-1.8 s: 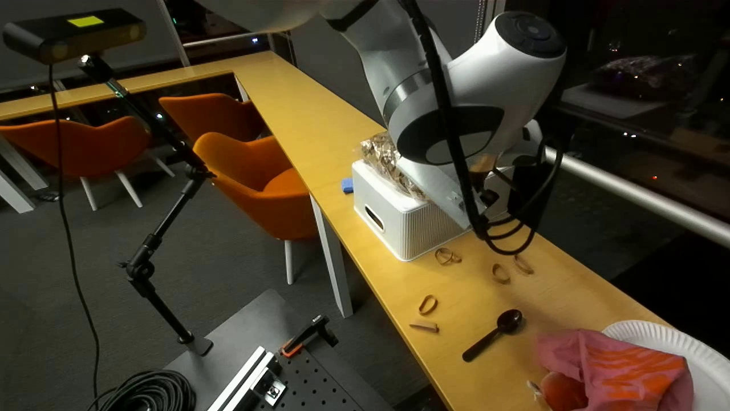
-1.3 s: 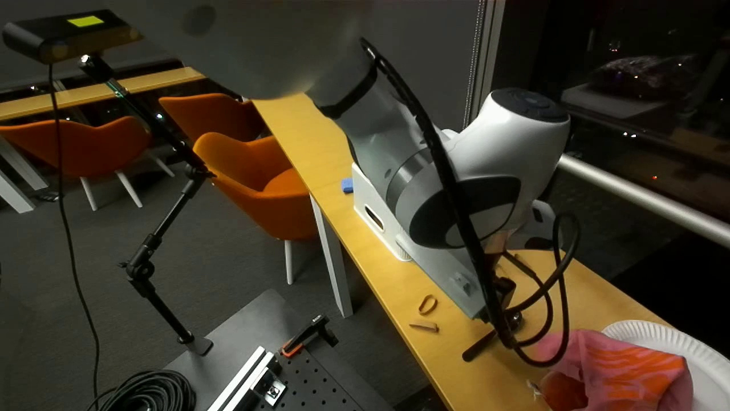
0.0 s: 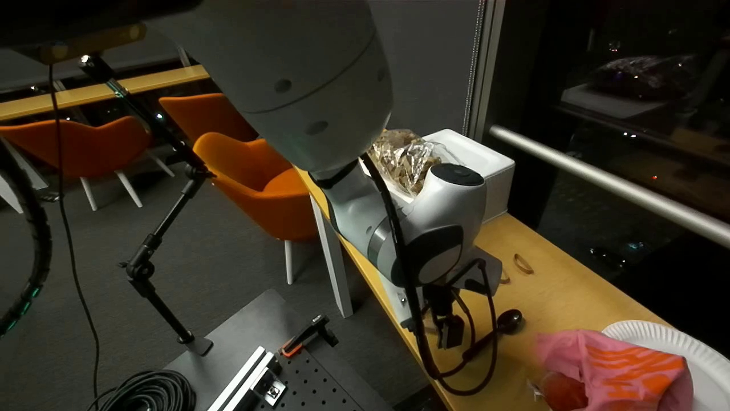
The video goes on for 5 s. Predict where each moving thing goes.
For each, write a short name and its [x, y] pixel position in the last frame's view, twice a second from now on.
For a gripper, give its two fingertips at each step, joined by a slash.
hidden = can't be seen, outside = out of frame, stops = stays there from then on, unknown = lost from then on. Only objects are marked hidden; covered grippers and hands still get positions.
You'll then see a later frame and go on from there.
tan rubber band: hidden [428, 305] [428, 305] [429, 306] [436, 304] [452, 281] hidden hidden [448, 263] stops
tan rubber band: [424, 328] [424, 328] [424, 328] [432, 320] [439, 312] [455, 286] hidden hidden [453, 268] stops
robot gripper: [420, 303]/[445, 346] [420, 302]/[439, 343] [424, 299]/[439, 335] [431, 307]/[437, 318] [438, 302]/[442, 308] [455, 276]/[458, 280] [453, 256]/[457, 259] [450, 256]/[453, 259] [449, 260]/[452, 263] stops

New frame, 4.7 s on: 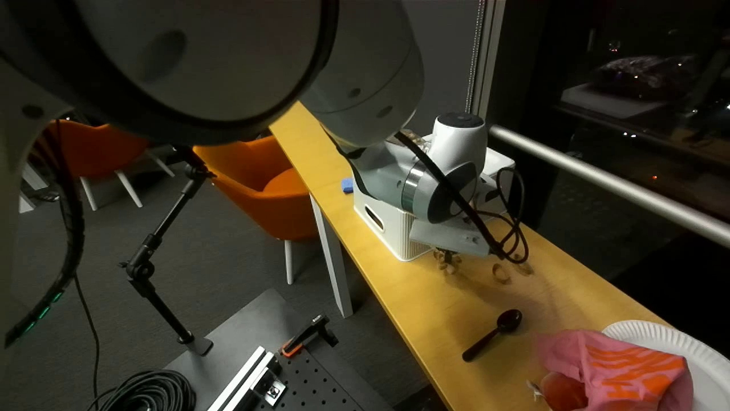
tan rubber band: [448, 264] [450, 264] [451, 265] [452, 265] [452, 265] [451, 265] [451, 265] [451, 262] [456, 259] [465, 249] [462, 221]
tan rubber band: [454, 268] [457, 269] [461, 270] [463, 271] [463, 271] [463, 271] [462, 271] [457, 270] [457, 268] [464, 259] [461, 229]
tan rubber band: [444, 256] [444, 256] [444, 256] [444, 256] [444, 256] [444, 256] [446, 258] [448, 257] [452, 256] [460, 246] [459, 217]
robot gripper: [446, 263]/[451, 264] [446, 260]/[453, 261] [446, 258]/[456, 259] [441, 256]/[460, 255] [432, 258]/[466, 257] [436, 265]/[466, 264] [444, 265]/[459, 264] [450, 263]/[454, 263] [456, 260]/[460, 260] [464, 249]/[469, 249] [465, 219]/[470, 220]

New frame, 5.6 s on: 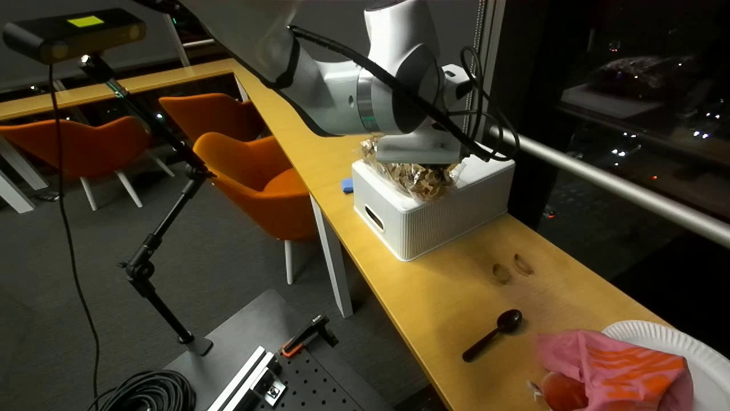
robot gripper: [429, 185]/[433, 185] [423, 183]/[428, 184] [419, 180]/[424, 182] [420, 179]/[425, 182] [418, 176]/[426, 180] [415, 173]/[428, 178] [404, 166]/[443, 184] [404, 165]/[445, 183] [405, 167]/[450, 188] [414, 180]/[463, 203] [436, 214]/[491, 237]

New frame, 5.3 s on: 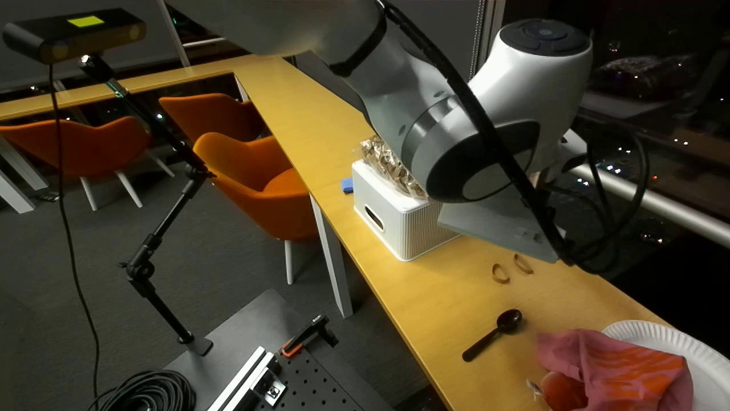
robot gripper: [448, 232]/[505, 255] [476, 265]/[537, 279] [480, 263]/[536, 272] [480, 259]/[533, 263] [483, 256]/[535, 259] [491, 255]/[542, 252] [503, 255]/[548, 246] [505, 259]/[546, 247] [501, 264]/[541, 253] [499, 268]/[535, 257] [504, 265]/[528, 259]

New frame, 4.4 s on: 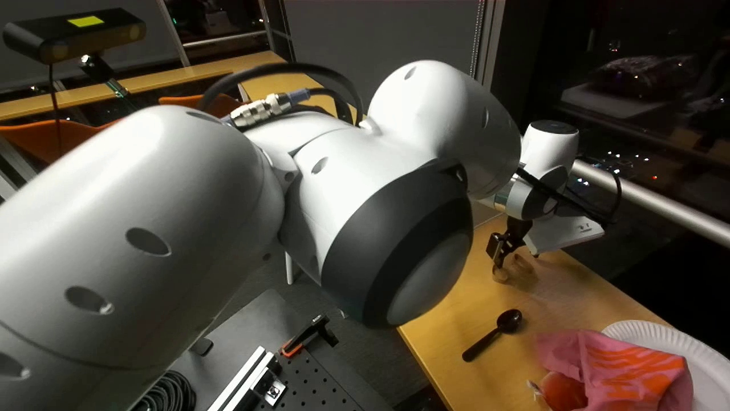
tan rubber band: [501, 273] [505, 270] [513, 266] [521, 251] [503, 223] [472, 196] [443, 181] [433, 183] [431, 186] [443, 231] [462, 274]
tan rubber band: [522, 264] [521, 264] [521, 266] [529, 252] [511, 224] [478, 196] [447, 180] [438, 178] stops
robot gripper: [498, 268]/[536, 257] [503, 265]/[529, 259] [515, 263]/[522, 261] [525, 250]/[530, 248] [507, 223]/[512, 222] [475, 194]/[479, 195] [445, 177]/[450, 178] [434, 174]/[440, 176] [424, 168]/[446, 175] [417, 161]/[455, 173] [424, 170]/[466, 182]

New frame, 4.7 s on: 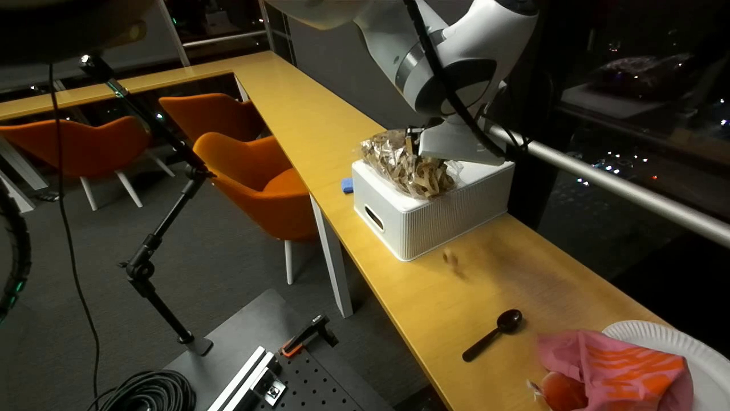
tan rubber band: [451, 259] [473, 288] [495, 316] [495, 316] [495, 316] [495, 316] [495, 316] [495, 316] [495, 316] [494, 316] [478, 317]
robot gripper: [414, 159]/[459, 172] [432, 180]/[473, 190] [451, 202]/[487, 207] [464, 238]/[509, 246] [470, 245]/[517, 255] [471, 251]/[520, 260] [465, 270]/[513, 281] [460, 289]/[506, 302] [453, 295]/[498, 313] [461, 302]/[493, 313] [470, 308]/[480, 312]

